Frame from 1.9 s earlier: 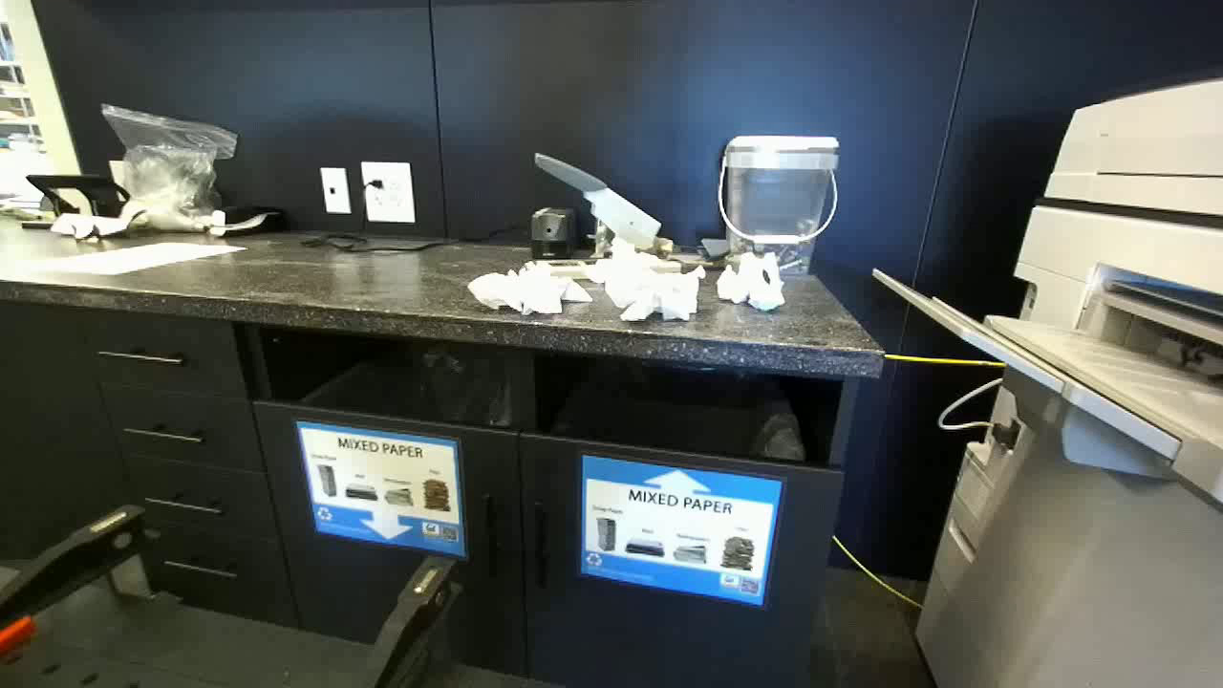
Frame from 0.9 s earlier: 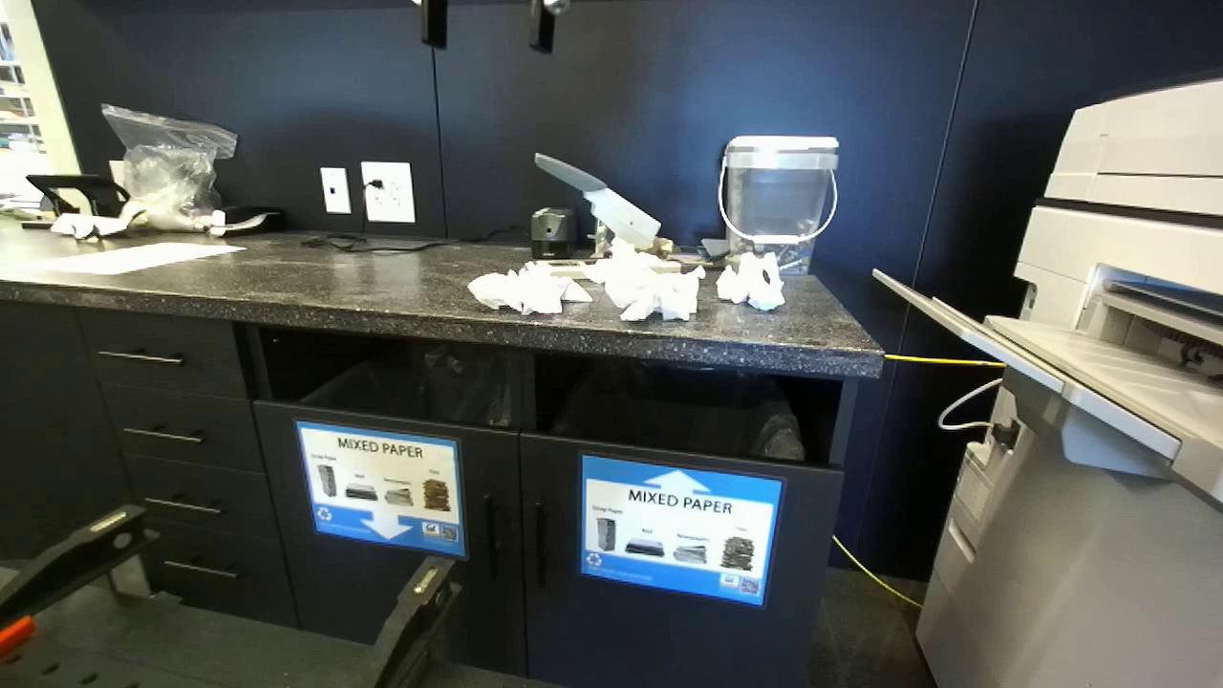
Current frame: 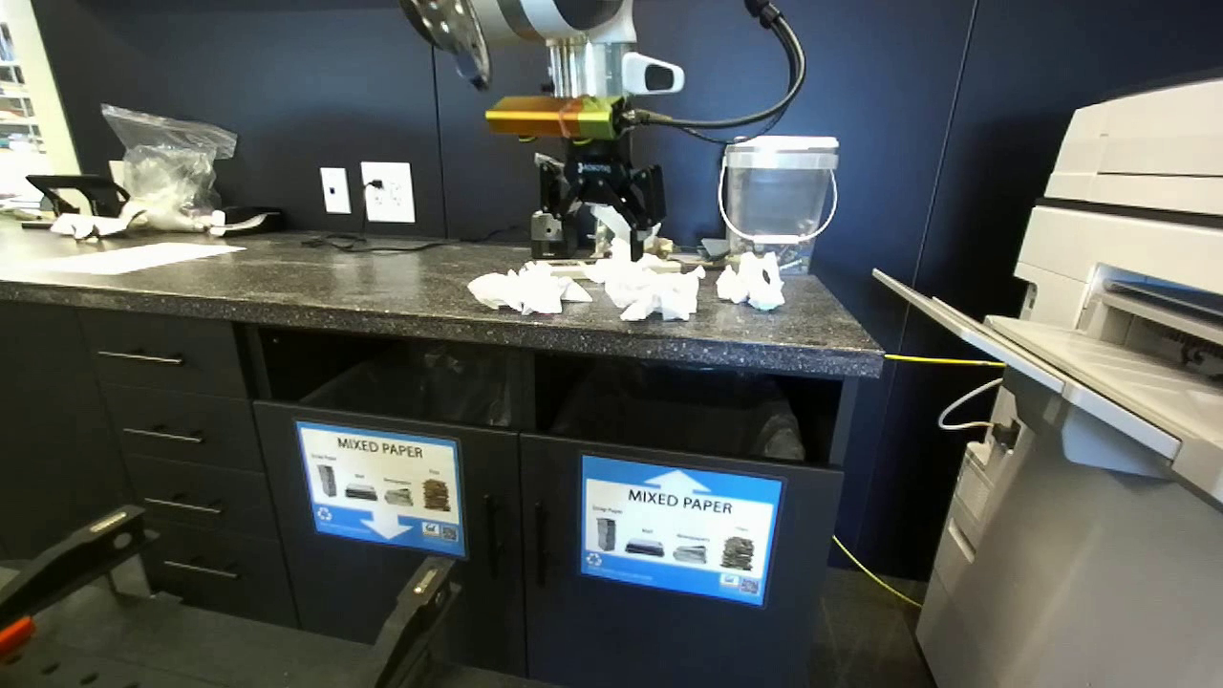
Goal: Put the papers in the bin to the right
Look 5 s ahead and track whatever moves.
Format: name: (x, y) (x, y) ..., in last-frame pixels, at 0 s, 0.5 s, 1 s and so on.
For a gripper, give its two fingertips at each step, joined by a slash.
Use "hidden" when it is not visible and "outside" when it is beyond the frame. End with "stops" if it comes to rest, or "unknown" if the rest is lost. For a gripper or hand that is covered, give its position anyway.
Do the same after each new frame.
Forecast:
crumpled white paper: (655, 292) (655, 292) (661, 292) (667, 293) (666, 295) (665, 297) (659, 302) (645, 345) (628, 399) (631, 427) (648, 417)
gripper: (637, 257)/(574, 249) (669, 276)/(614, 268) (686, 296)/(632, 287) (691, 300)/(638, 291) (682, 305)/(649, 299) (669, 306)/(660, 305) (660, 314)/(649, 312) (642, 338)/(629, 336) (625, 412)/(611, 410) (614, 454)/(603, 449) (637, 427)/(627, 422)

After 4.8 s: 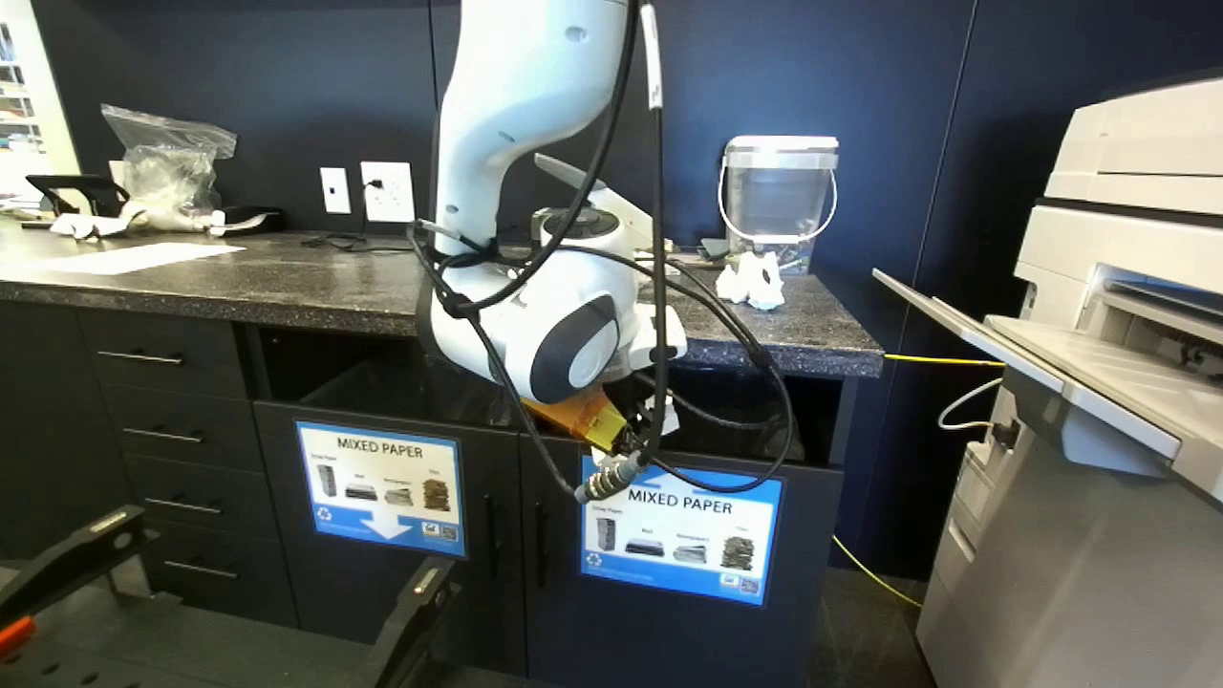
gripper: (627, 444)/(617, 438) (645, 421)/(636, 414) (652, 434)/(645, 425) (654, 423)/(648, 414) (651, 425)/(631, 403) (651, 436)/(608, 406) (658, 433)/(607, 414) (652, 419)/(596, 409) (647, 417)/(585, 412) (602, 317)/(536, 313) (565, 217)/(499, 215)

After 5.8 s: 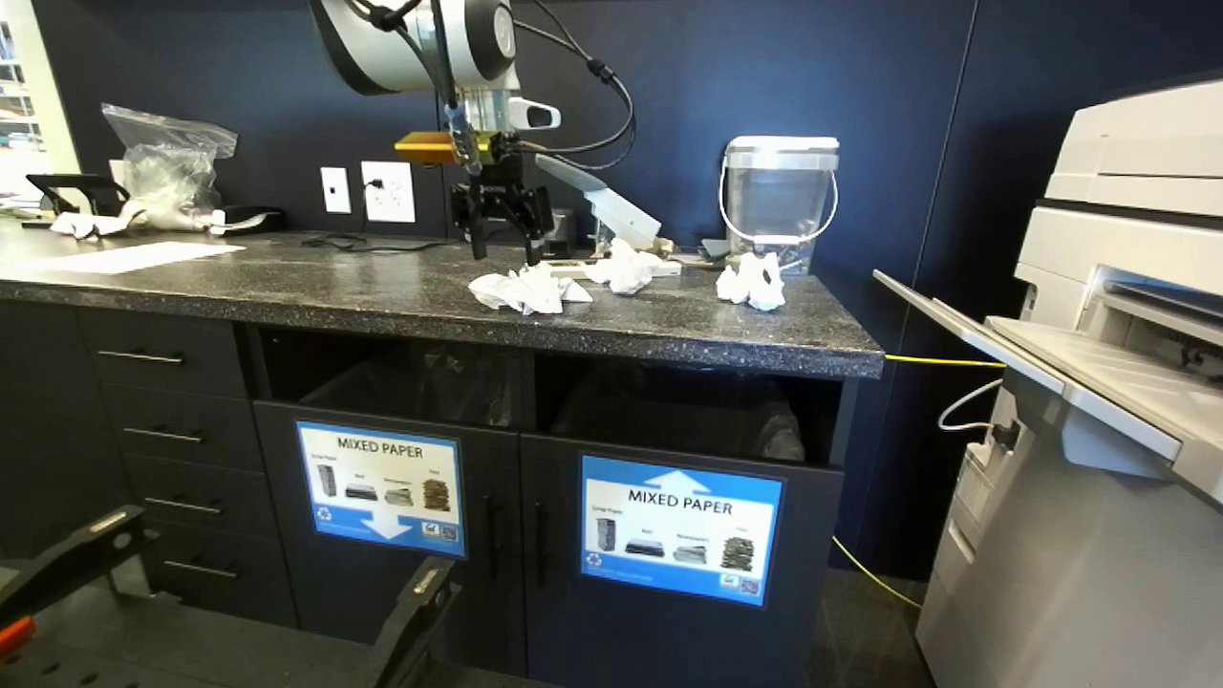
crumpled white paper: (527, 290) (539, 290) (550, 290) (559, 290) (563, 288) (568, 286) (573, 285) (579, 286) (584, 287) (588, 287) (605, 296)
gripper: (535, 263)/(485, 258) (549, 280)/(504, 277) (563, 295)/(520, 292) (573, 285)/(531, 284) (577, 260)/(533, 263) (596, 258)/(553, 264) (608, 275)/(565, 283) (617, 292)/(582, 296) (608, 300)/(596, 301) (611, 302)/(601, 303) (628, 311)/(617, 310)

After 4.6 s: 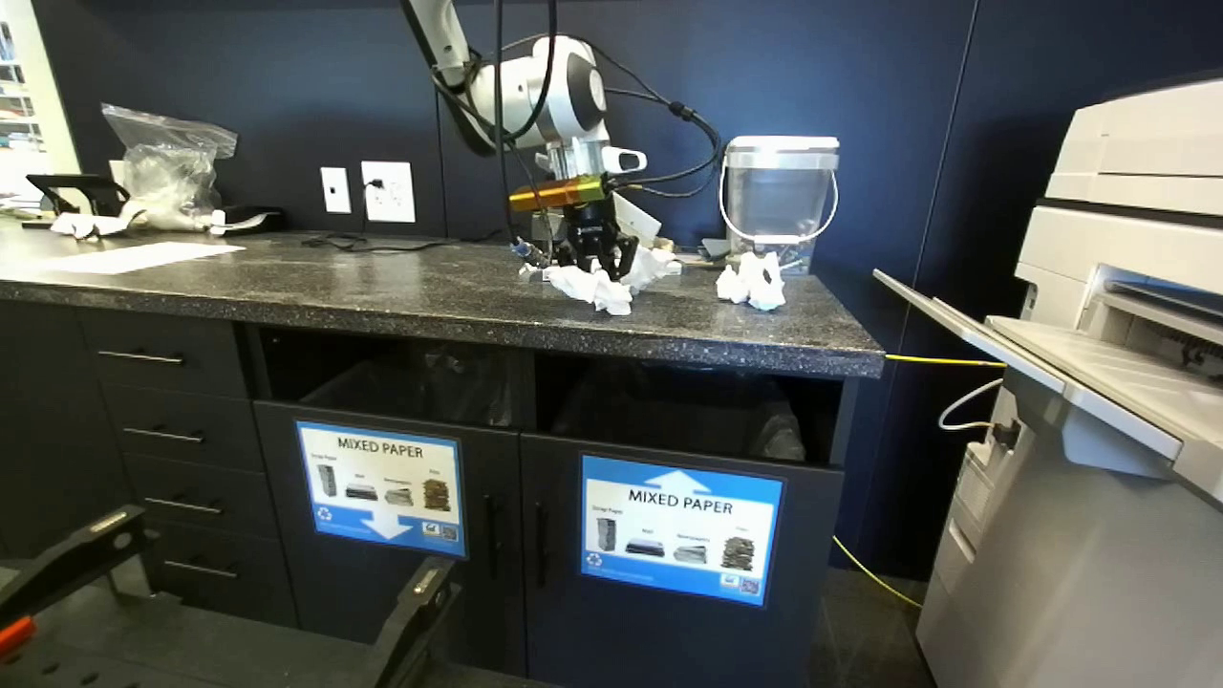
crumpled white paper: (589, 287) (609, 298) (605, 319) (593, 348) (579, 395) hidden hidden hidden hidden (641, 401) (646, 402)
gripper: (614, 303)/(603, 304) (630, 314)/(618, 313) (626, 327)/(614, 324) (608, 366)/(594, 363) (591, 396)/(578, 392) (591, 431)/(578, 427) (612, 424)/(600, 419) (621, 410)/(610, 406) (638, 404)/(628, 400) (655, 416)/(646, 411) (662, 400)/(653, 395)

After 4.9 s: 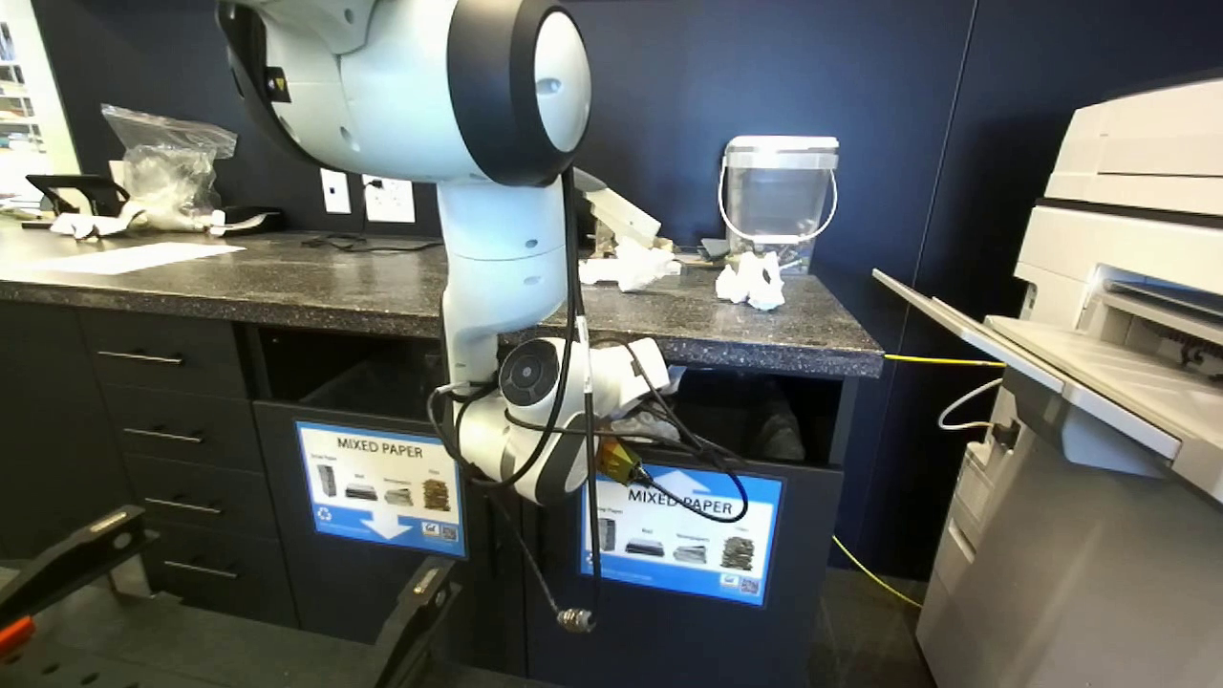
gripper: (661, 401)/(652, 397) (670, 405)/(645, 394) (666, 423)/(619, 404) (666, 416)/(615, 401) (658, 426)/(603, 413) (647, 395)/(586, 386) (632, 317)/(569, 313) (630, 189)/(576, 183) (635, 212)/(586, 207) (644, 246)/(596, 248) (656, 265)/(607, 271)

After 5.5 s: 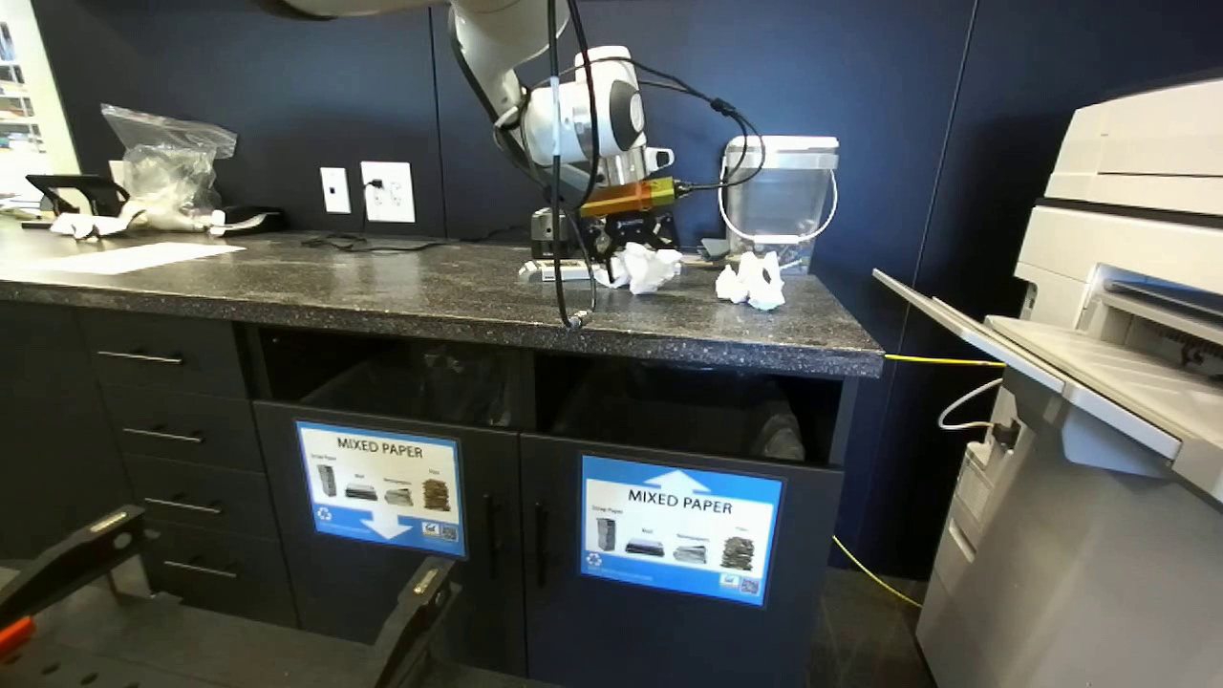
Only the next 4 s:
crumpled white paper: (640, 268) (639, 268) (637, 268) (641, 268) (654, 270) (658, 272) (653, 277) (641, 283) (625, 294)
gripper: (668, 274)/(618, 281) (666, 279)/(630, 285) (656, 285)/(647, 287) (654, 291)/(650, 292) (673, 295)/(668, 296) (675, 297)/(671, 297) (669, 300)/(665, 300) (659, 309)/(655, 309) (643, 323)/(639, 323)

